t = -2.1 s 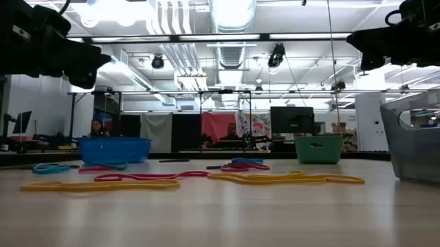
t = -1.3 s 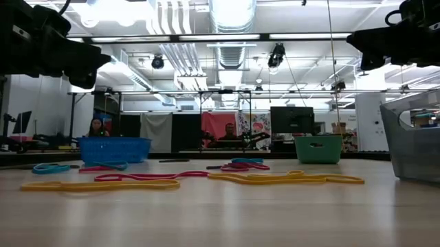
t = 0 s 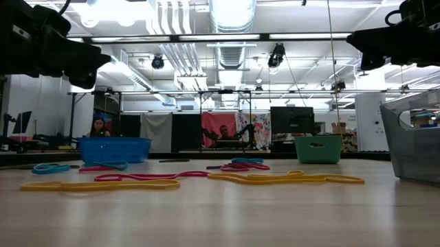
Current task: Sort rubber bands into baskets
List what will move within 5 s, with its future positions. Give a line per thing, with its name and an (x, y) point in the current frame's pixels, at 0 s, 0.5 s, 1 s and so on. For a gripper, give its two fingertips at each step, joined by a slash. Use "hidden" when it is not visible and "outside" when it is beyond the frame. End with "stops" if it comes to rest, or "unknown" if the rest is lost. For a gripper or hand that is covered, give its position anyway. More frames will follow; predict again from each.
robot's left gripper: (108, 59)/(101, 53) (108, 59)/(101, 53) (108, 59)/(101, 53) (108, 59)/(101, 54) (106, 14)/(99, 2) (109, 14)/(105, 3) (134, 36)/(132, 27) (121, 103)/(119, 99) (124, 137)/(122, 136) (128, 157)/(122, 161) (121, 167)/(118, 168)
robot's right gripper: (354, 42)/(350, 44) (354, 42)/(350, 44) (354, 42)/(350, 44) (354, 42)/(350, 44) (346, 43)/(344, 47) (327, 42)/(325, 46) (290, 46)/(290, 49) (287, 45)/(288, 47) (288, 53)/(288, 55) stops

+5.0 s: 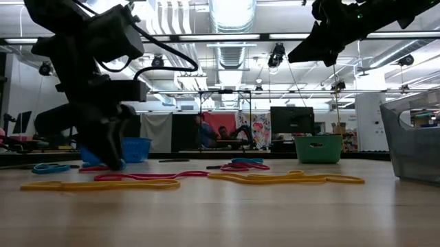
blue rubber band: (104, 164) (118, 134) (29, 26) hidden hidden hidden hidden hidden hidden hidden hidden
robot's left gripper: (121, 167)/(118, 168) (136, 133)/(136, 133) outside outside outside (83, 47)/(76, 45) (131, 49)/(129, 49) (143, 74)/(142, 74) (136, 62)/(135, 61) (132, 78)/(131, 77) (133, 80)/(133, 80)
robot's right gripper: (289, 55)/(289, 57) (289, 56)/(290, 57) (289, 57)/(290, 59) (290, 58)/(290, 60) (289, 57)/(289, 58) (288, 55)/(289, 57) (283, 46)/(284, 48) (260, 68)/(262, 69) (248, 79)/(249, 80) (242, 112)/(244, 113) (230, 133)/(234, 134)

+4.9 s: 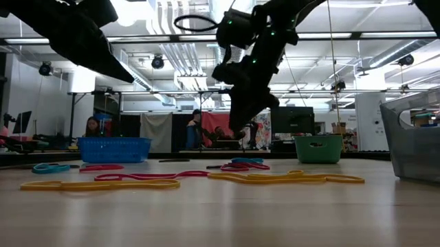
black rubber band: (228, 166) (228, 166) (228, 166) (228, 166) (225, 145) (250, 71) hidden hidden hidden hidden hidden
blue rubber band: (243, 161) (243, 161) (243, 161) (243, 161) (234, 158) (239, 164) stops
robot's left gripper: (133, 80)/(133, 80) (134, 79)/(134, 79) (136, 77)/(136, 77) (137, 75)/(137, 76) (138, 73)/(138, 74) (139, 71)/(140, 72) (153, 50)/(152, 49) (164, 50)/(163, 50) (179, 49)/(178, 49) (199, 73)/(198, 73) (209, 130)/(208, 130)
robot's right gripper: (232, 129)/(235, 130) (228, 152)/(238, 152) (232, 170)/(243, 169) (238, 171)/(238, 171) (226, 113)/(226, 113) (241, 26)/(241, 27) outside outside outside (336, 44)/(340, 50) (297, 34)/(301, 36)

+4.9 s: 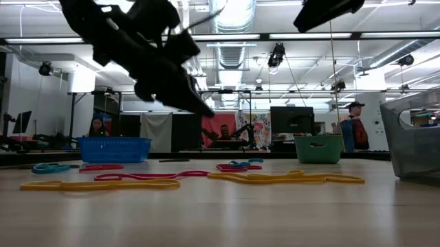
red rubber band: (239, 167) (239, 167) (239, 167) (239, 167) (237, 167) (232, 123) (239, 101) (243, 91) (245, 88) (264, 94) (307, 123)
blue rubber band: (239, 164) (239, 164) (239, 164) (239, 164) (239, 163) (241, 154) (250, 163) (254, 167) stops
robot's left gripper: (212, 117)/(211, 117) (212, 155)/(211, 155) (218, 158)/(220, 158) (221, 168)/(223, 169) (219, 164)/(219, 164) (225, 106)/(225, 106) (228, 83)/(228, 83) (232, 75)/(232, 75) (230, 78)/(230, 78) (219, 91)/(217, 89) (215, 94)/(214, 91)
robot's right gripper: (296, 27)/(300, 30) (293, 48)/(299, 52) (293, 46)/(299, 51) (290, 49)/(297, 53) (291, 50)/(297, 54) (283, 50)/(291, 54) (252, 61)/(261, 63) (235, 85)/(242, 87) (239, 86)/(239, 86) (265, 93)/(265, 93) (317, 115)/(317, 115)

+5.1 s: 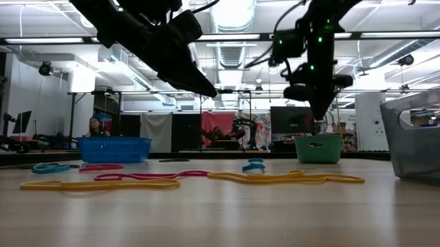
red rubber band: (316, 128) (316, 139) (317, 149) hidden hidden hidden hidden hidden hidden hidden hidden
blue rubber band: (51, 169) (51, 169) (51, 169) (51, 169) (51, 169) (51, 169) (51, 169) (51, 169) (49, 168) (45, 167) (49, 150)
robot's left gripper: (215, 94)/(214, 91) (213, 96)/(212, 93) (194, 115)/(193, 112) (114, 143)/(108, 141) (74, 145)/(72, 145) (56, 152)/(59, 154) (43, 162)/(46, 165) (51, 164)/(54, 165) (45, 166)/(48, 169) (45, 173)/(45, 173) (52, 149)/(52, 149)
robot's right gripper: (320, 119)/(320, 119) (312, 128)/(315, 127) (299, 124)/(306, 122) (274, 100)/(279, 101) (272, 96)/(277, 97) (272, 96)/(277, 97) (272, 96)/(277, 97) (272, 96)/(277, 97) (272, 96)/(277, 97) (273, 100)/(278, 101) (275, 104)/(280, 105)

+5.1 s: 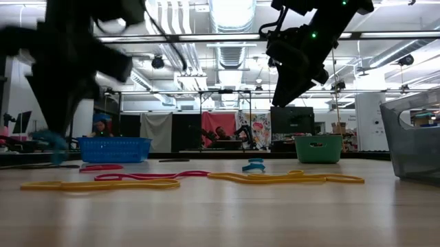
blue rubber band: (50, 145) (17, 99) hidden hidden hidden hidden hidden hidden hidden hidden hidden
robot's left gripper: (57, 134)/(57, 134) outside outside outside (4, 102)/outside (97, 114)/(86, 114) (74, 150)/(67, 152) (80, 149)/(75, 150) (67, 159)/(64, 161) (67, 160)/(64, 162) (80, 152)/(78, 153)
robot's right gripper: (275, 104)/(280, 105) (276, 106)/(281, 106) (272, 106)/(278, 107) (272, 107)/(278, 107) (258, 97)/(264, 98) (253, 92)/(259, 94) (255, 95)/(261, 97) (257, 99)/(263, 100) (259, 101)/(264, 102) stops

